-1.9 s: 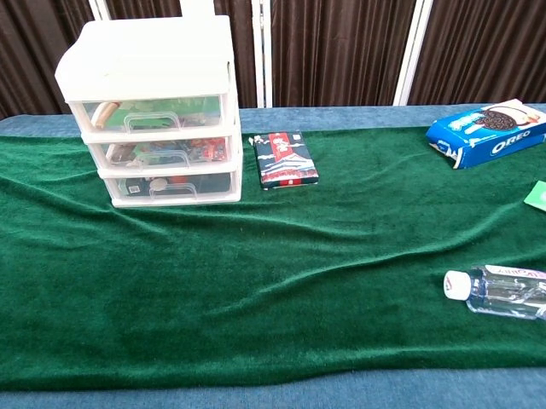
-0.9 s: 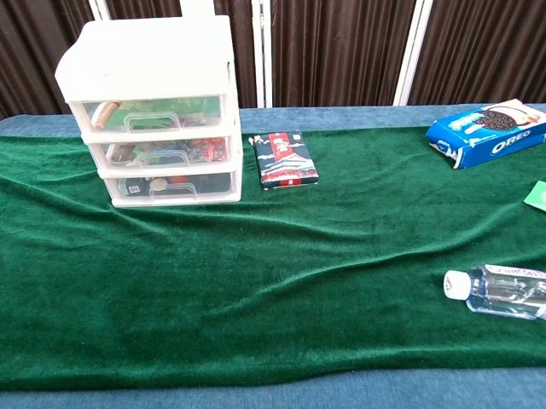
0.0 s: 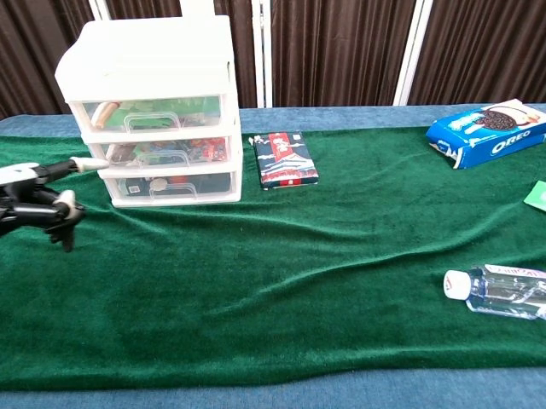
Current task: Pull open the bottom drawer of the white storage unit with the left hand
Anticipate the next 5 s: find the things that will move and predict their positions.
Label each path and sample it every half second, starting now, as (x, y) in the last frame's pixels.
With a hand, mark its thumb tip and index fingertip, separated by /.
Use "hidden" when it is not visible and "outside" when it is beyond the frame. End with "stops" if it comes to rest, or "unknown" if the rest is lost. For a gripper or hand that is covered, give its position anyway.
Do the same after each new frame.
left robot hand: (68, 193)/(108, 164) (103, 185)/(137, 160) (126, 185)/(159, 167) (138, 179)/(165, 160) (149, 180)/(174, 162) (160, 179)/(183, 163) (163, 178)/(187, 164) (161, 181)/(189, 170) (157, 191)/(194, 182) (147, 188)/(185, 176) (111, 166)/(150, 145)

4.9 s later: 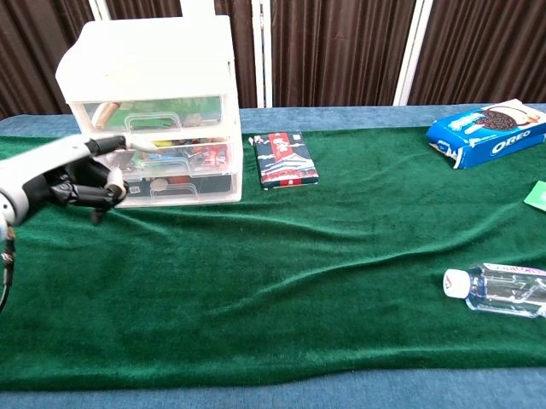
clear plastic drawer with colorful items: (160, 158) (160, 158) (160, 158) (160, 158) (160, 160) (160, 160) (158, 167) (157, 173) (158, 175) stops
left robot hand: (116, 170)/(156, 149) (89, 148)/(125, 130) (102, 159)/(134, 143) (109, 161)/(140, 148) (112, 160)/(144, 150) (113, 160)/(146, 151) (112, 162)/(144, 168) (112, 166)/(143, 181) (112, 170)/(143, 185) (111, 175)/(143, 189) (111, 175)/(143, 190)

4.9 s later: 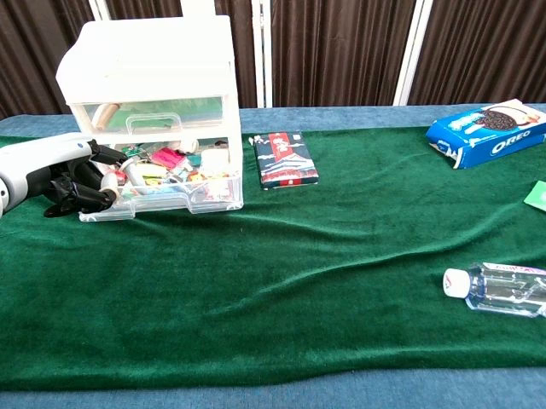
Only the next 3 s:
left robot hand: (110, 175)/(142, 189) (113, 177)/(145, 193) (113, 179)/(146, 195) (113, 181)/(150, 188) (109, 175)/(150, 162) (68, 169)/(110, 130) (15, 174)/(60, 111)

